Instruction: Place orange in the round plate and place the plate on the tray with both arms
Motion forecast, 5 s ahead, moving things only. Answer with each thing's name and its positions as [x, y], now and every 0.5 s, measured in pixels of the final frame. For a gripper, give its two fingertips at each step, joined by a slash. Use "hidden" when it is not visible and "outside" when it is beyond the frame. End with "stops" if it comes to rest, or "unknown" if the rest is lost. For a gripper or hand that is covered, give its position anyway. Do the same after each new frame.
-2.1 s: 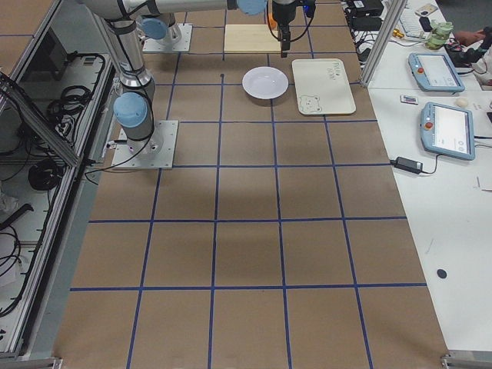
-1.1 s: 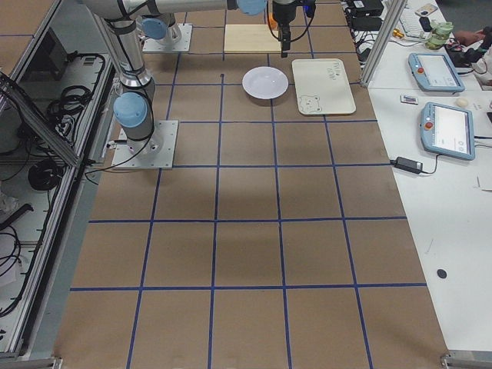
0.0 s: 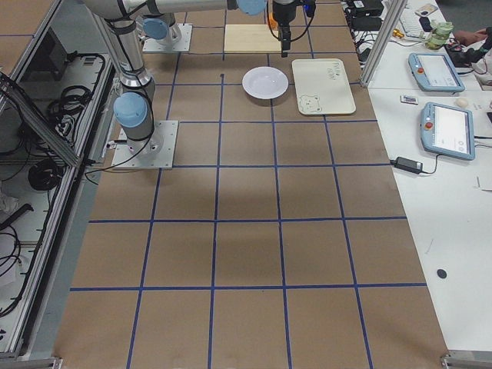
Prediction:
orange: [274, 21] [274, 21] [274, 21] [274, 21] [274, 21] [275, 26] [276, 30] [277, 36] [265, 60] [259, 76] [257, 81]
robot's left gripper: outside outside outside/[276, 8] [281, 7]/[280, 16] [279, 16]/[277, 25] [275, 19]/[274, 27] [278, 19]/[276, 26] [279, 37]/[278, 46] [266, 63]/[267, 72] [259, 78]/[260, 86] [263, 76]/[265, 86]

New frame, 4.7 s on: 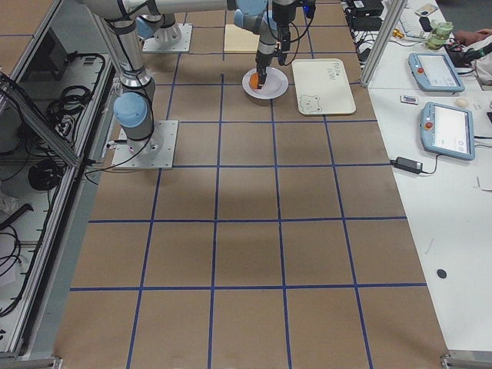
robot's left gripper: [259, 80]/[261, 88] [268, 70]/[271, 80] [275, 40]/[278, 49] [270, 7]/[271, 16] outside/[265, 6] outside outside outside stops
robot's right gripper: [282, 42]/[284, 58] [282, 44]/[285, 60] [278, 46]/[279, 64] [274, 63]/[274, 81] [272, 75]/[271, 94] [272, 82]/[270, 100] [270, 83]/[269, 101] [268, 84]/[267, 102] [267, 85]/[265, 103] [267, 87]/[265, 102] [266, 91]/[265, 100]

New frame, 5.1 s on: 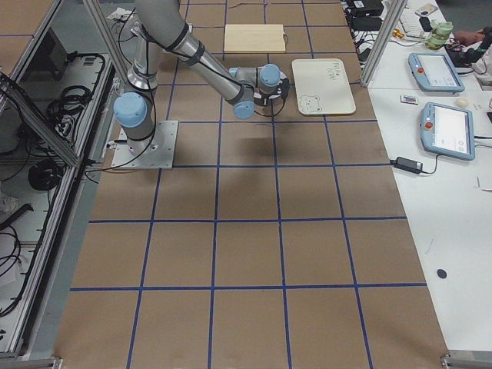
white round plate: [265, 82] [265, 81] [267, 79] [270, 76] [277, 73] [301, 74] [321, 75] [322, 77] stops
robot's right gripper: [266, 91]/[265, 100] [265, 93]/[265, 98] [265, 94]/[265, 96] [271, 91]/[271, 92] [285, 83]/[285, 85] [315, 80]/[315, 81] [323, 89]/[323, 90] [323, 90]/[323, 94] [334, 85]/[332, 103] [321, 75]/[322, 91] [281, 42]/[283, 57]

